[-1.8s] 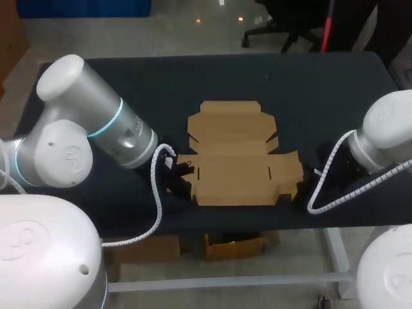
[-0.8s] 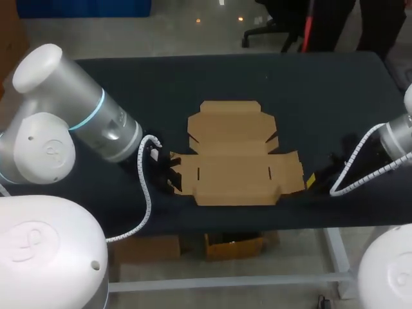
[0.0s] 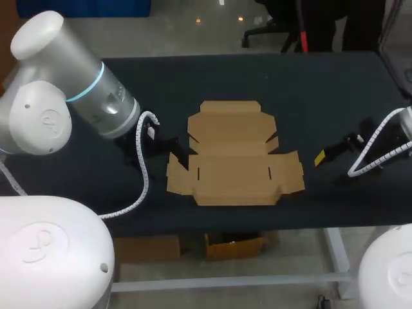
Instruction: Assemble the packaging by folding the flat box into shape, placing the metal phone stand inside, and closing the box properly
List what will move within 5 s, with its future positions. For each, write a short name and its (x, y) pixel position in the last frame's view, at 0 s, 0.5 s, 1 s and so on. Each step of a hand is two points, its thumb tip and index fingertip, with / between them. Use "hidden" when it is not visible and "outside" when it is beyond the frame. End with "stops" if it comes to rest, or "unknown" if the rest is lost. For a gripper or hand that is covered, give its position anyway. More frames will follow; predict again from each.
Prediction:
robot's left gripper: (168, 169) (169, 167) (169, 159) (165, 144) (162, 129) (163, 125) (168, 118) (167, 109) (166, 106) stops
robot's right gripper: (331, 172) (331, 172) (330, 156) (327, 143) (317, 130) (315, 128) (303, 120) (297, 123) (293, 130) (288, 128) (283, 127)

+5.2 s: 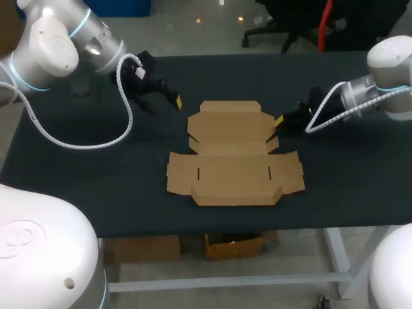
brown cardboard box: (234, 157) (234, 157) (234, 156) (233, 152) (235, 146) (235, 144) (233, 135) (230, 131) (225, 125) (220, 120) (216, 115)
robot's left gripper: (166, 106) (161, 109) (156, 111) (156, 114) (161, 109) (161, 109) (162, 104) (165, 98) (177, 90) (181, 89) (188, 87)
robot's right gripper: (282, 128) (278, 127) (272, 128) (270, 122) (273, 111) (273, 111) (274, 103) (273, 99) (268, 93) (265, 91) (261, 88)

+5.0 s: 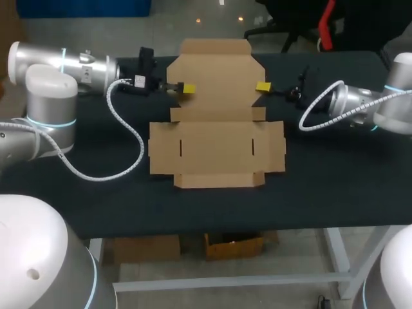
brown cardboard box: (216, 115) (214, 112) (214, 110) (214, 109) (214, 106) (215, 97) (218, 90) (220, 88) (220, 88) stops
robot's left gripper: (188, 87) (193, 85) (193, 84) (194, 84) (193, 81) (193, 72) (198, 66) (198, 63) (200, 65) (200, 70) (200, 74)
robot's right gripper: (261, 88) (259, 85) (258, 84) (257, 83) (268, 80) (281, 80) (293, 89) (303, 102) (306, 114) (301, 122) (295, 128)

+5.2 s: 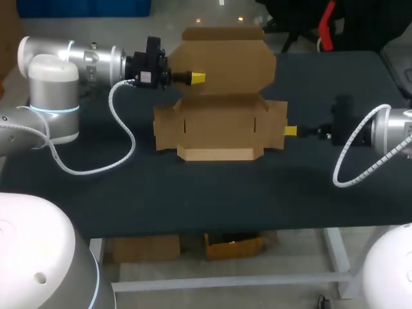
human hand: outside outside outside outside outside (334, 16)/(341, 19) (256, 11)/(262, 14) (147, 18)/(153, 22) (90, 30)/(97, 35) outside outside
robot's right gripper: (292, 131) (279, 137) (262, 146) (249, 152) (239, 154) (229, 155) (223, 157) (220, 156) stops

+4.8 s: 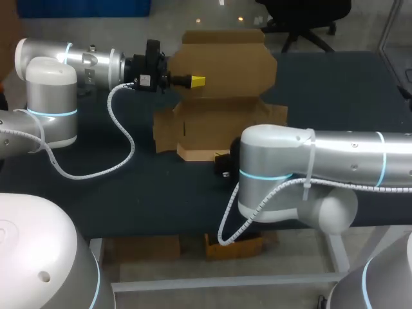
brown cardboard box: (221, 95) (221, 95) (221, 95) (222, 97) (222, 102) (223, 104) (223, 107) (223, 109) stops
robot's left gripper: (199, 79) (199, 79) (199, 79) (200, 84) (200, 91) (200, 97) (201, 100) (201, 104) stops

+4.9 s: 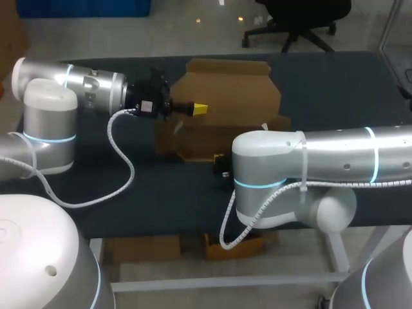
robot's right gripper: (220, 159) (220, 159) (220, 158) (224, 163) (243, 168) (266, 169) (287, 167) (301, 162) (308, 157) (309, 151) (302, 145)

